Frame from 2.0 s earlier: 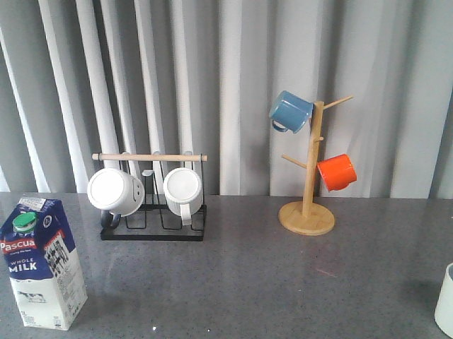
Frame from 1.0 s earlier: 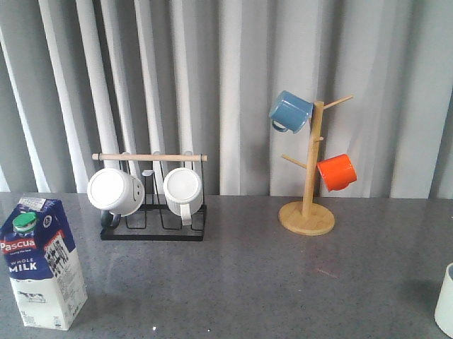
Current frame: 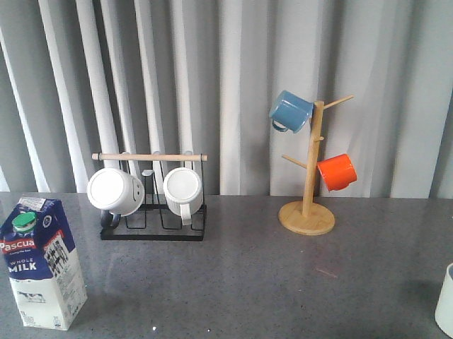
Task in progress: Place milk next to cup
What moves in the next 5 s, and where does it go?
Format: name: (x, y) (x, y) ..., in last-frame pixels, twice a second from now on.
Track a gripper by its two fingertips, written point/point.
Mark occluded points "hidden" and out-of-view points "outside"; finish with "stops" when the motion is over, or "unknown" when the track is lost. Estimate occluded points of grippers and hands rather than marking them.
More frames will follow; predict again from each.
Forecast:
robot's left gripper: outside outside outside outside/(2, 226) stops
robot's right gripper: outside outside (431, 234)/outside (426, 242)/outside outside outside outside outside outside outside outside

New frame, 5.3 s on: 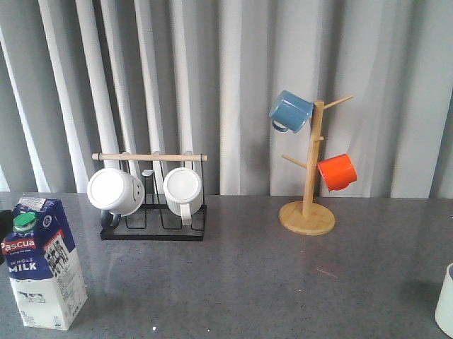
white HOME mug: (452, 302) (452, 296) (451, 290) (356, 289) (293, 289) (287, 291) stops
robot's left gripper: outside/(0, 226) outside/(0, 226) outside/(0, 226) outside/(0, 226) outside/(0, 226) outside/(0, 226) outside/(0, 226) outside/(0, 226) outside/(0, 226) outside/(0, 226) outside
robot's right gripper: outside outside outside (353, 260)/(355, 260) (317, 271)/(319, 271) (312, 278)/(318, 278) (328, 311)/(348, 311) (351, 243)/(373, 237) (429, 166)/(439, 163) (450, 167)/(450, 167) (450, 167)/(450, 167)

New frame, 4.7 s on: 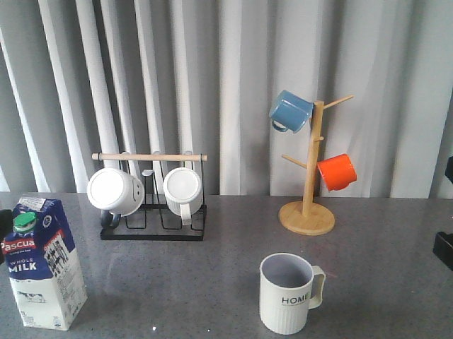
blue and white milk carton: (45, 263) (45, 263) (45, 263) (45, 263) (45, 263) (45, 263) (44, 252) (33, 216) (37, 227) (54, 245) (172, 254)
robot's left gripper: outside/(0, 226) outside outside/(38, 182) (4, 204)/(44, 203) (12, 221)/(50, 219) (23, 236)/(52, 235) (26, 236)/(50, 235) outside/(8, 174) outside/(9, 198) (11, 214)/(40, 207) (161, 218)/(185, 217)

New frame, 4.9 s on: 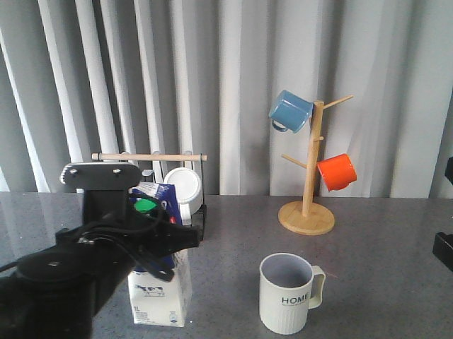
blue and white milk carton: (159, 254) (216, 254) (222, 268) (224, 266) stops
robot's left gripper: (144, 216)/(168, 215) (208, 216)/(232, 216) (218, 232)/(241, 232) (222, 231)/(245, 232) (223, 233)/(246, 233) (214, 237)/(256, 237) (190, 139)/(209, 137) (157, 98)/(157, 98) (161, 100)/(161, 99) (235, 104)/(235, 104) (78, 213)/(78, 213)

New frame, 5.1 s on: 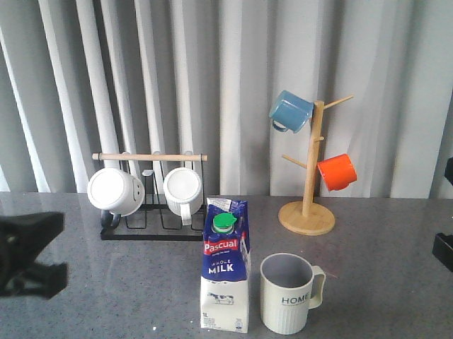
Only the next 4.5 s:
robot's left gripper: (56, 225)/(56, 225) outside outside outside stops
robot's right gripper: (450, 168)/(450, 168) (450, 168)/(450, 168) (450, 168)/(450, 168) (450, 168)/(450, 168) (450, 168)/(450, 168) (450, 168)/(450, 168) outside outside outside outside

